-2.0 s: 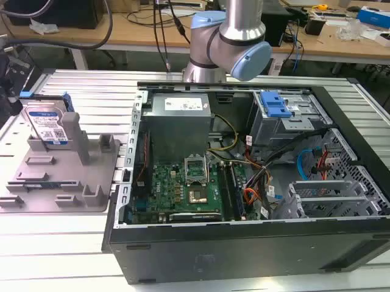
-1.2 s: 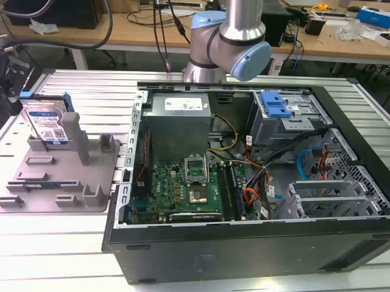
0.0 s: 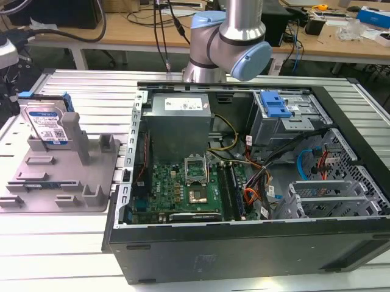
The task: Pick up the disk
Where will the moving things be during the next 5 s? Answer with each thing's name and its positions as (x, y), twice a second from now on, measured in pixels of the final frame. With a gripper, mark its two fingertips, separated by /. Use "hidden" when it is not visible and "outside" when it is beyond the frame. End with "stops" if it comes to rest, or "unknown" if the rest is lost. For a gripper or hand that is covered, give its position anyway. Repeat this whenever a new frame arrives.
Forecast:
gripper: outside outside outside (5, 109)/outside stops

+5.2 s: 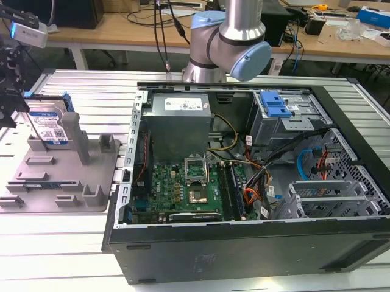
gripper: (7, 109)/outside (7, 109)/outside (8, 102)/outside (7, 96)/outside (9, 89)/outside (11, 84)/outside (10, 81)/outside (10, 81)/outside (10, 82)/outside stops

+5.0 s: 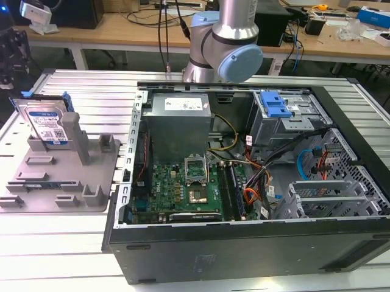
gripper: (12, 83)/(1, 94) (14, 85)/(3, 96) (15, 87)/(5, 98) (16, 90)/(6, 101) (17, 91)/(8, 102) (18, 94)/(9, 105) (19, 95)/(11, 106) (20, 97)/(12, 108) (21, 98)/(13, 110) (22, 100)/(14, 111) (23, 101)/(15, 112)

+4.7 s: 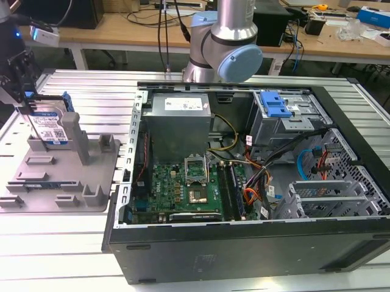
hard disk in blue caddy: (48, 120) (48, 120) (48, 120) (48, 120) (48, 120) (48, 120) (48, 120) (48, 120) (48, 119) (46, 116) (44, 110)
gripper: (22, 100)/(14, 112) (23, 101)/(15, 113) (23, 102)/(15, 113) (23, 102)/(15, 113) (23, 102)/(15, 113) (22, 104)/(16, 112) (22, 104)/(16, 112) (22, 104)/(16, 112) (21, 102)/(15, 110) (19, 99)/(13, 107) (15, 91)/(8, 99)

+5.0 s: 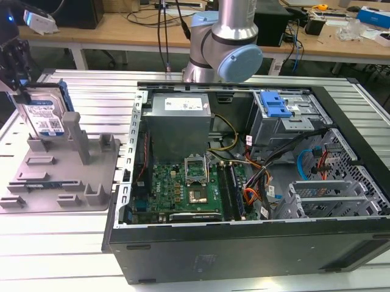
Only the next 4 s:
hard disk in blue caddy: (44, 110) (40, 103) (35, 94) (31, 81) (25, 64) (20, 49) (18, 45) (17, 41) (16, 38)
gripper: (15, 91)/(8, 99) (8, 81)/(2, 88) (2, 69)/outside outside outside outside outside stops

